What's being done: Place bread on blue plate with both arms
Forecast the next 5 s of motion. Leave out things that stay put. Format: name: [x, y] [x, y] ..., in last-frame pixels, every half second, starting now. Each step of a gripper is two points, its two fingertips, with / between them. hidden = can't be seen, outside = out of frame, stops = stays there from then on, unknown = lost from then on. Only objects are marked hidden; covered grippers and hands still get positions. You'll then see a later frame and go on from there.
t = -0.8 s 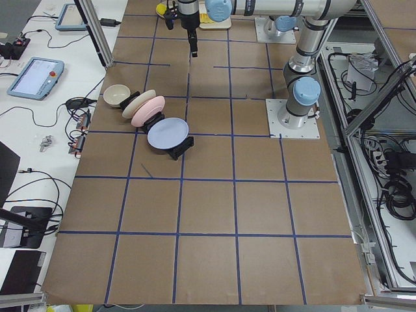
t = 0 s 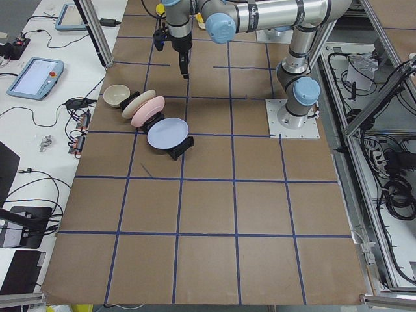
blue plate: [168, 133] [168, 133] [168, 133] [168, 133] [168, 133] [168, 133] [170, 132] [177, 124] [191, 107] [195, 89] [194, 70]
yellow bread: [207, 18] [207, 18] [207, 18] [207, 18] hidden hidden hidden hidden [197, 0] stops
left gripper: [186, 79]/[186, 75] [176, 119]/[175, 115] [166, 145]/[166, 140] [157, 160]/[159, 154] [157, 159]/[159, 155] [158, 157]/[160, 154] [159, 154]/[161, 152] [165, 145]/[166, 143] [179, 124]/[181, 122] [183, 103]/[184, 101] [180, 83]/[182, 81]
right gripper: outside [202, 10]/[202, 6] [203, 14]/[203, 10] [207, 20]/[207, 15] outside outside outside outside outside outside outside

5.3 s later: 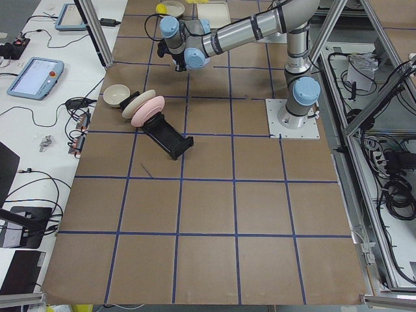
yellow bread: [197, 0] [197, 0] [197, 0] [198, 0] [199, 6] [201, 16] [202, 27] [197, 46] [193, 65] stops
left gripper: [179, 71]/[180, 70] [178, 69]/[179, 68] [178, 69]/[179, 67] [181, 70]/[181, 66] [184, 68]/[184, 64] [188, 66]/[188, 62] [192, 64]/[191, 60] stops
right gripper: outside outside outside outside outside outside [203, 27]/[202, 23] [201, 35]/[200, 31] [200, 42]/[197, 39] [198, 32]/[196, 29] [198, 23]/[196, 19]

